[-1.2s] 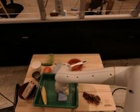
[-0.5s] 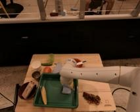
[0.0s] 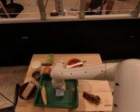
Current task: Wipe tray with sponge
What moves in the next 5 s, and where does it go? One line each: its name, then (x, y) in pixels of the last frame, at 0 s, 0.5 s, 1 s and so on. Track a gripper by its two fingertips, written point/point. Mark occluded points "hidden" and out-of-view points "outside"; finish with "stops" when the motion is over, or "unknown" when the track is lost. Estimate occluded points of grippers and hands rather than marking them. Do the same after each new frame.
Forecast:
blue sponge: (59, 92) (61, 97) (68, 94) (64, 90) (59, 93) (65, 96) (70, 93) (67, 92) (62, 92) (62, 93) (63, 93)
green tray: (57, 91) (57, 91) (57, 91) (57, 91) (57, 91) (58, 91) (60, 91) stops
yellow banana: (44, 95) (44, 95) (44, 95) (44, 95) (44, 95) (44, 95) (47, 96) stops
robot's right gripper: (57, 90)/(56, 89) (58, 96)/(57, 95) (67, 90)/(66, 90) (62, 87)/(61, 87) (55, 92)/(54, 92) (63, 94)/(62, 94) (71, 90)/(70, 90) (64, 89)/(63, 89) (58, 90)/(57, 90) (60, 91)/(59, 91) (60, 91)/(59, 91)

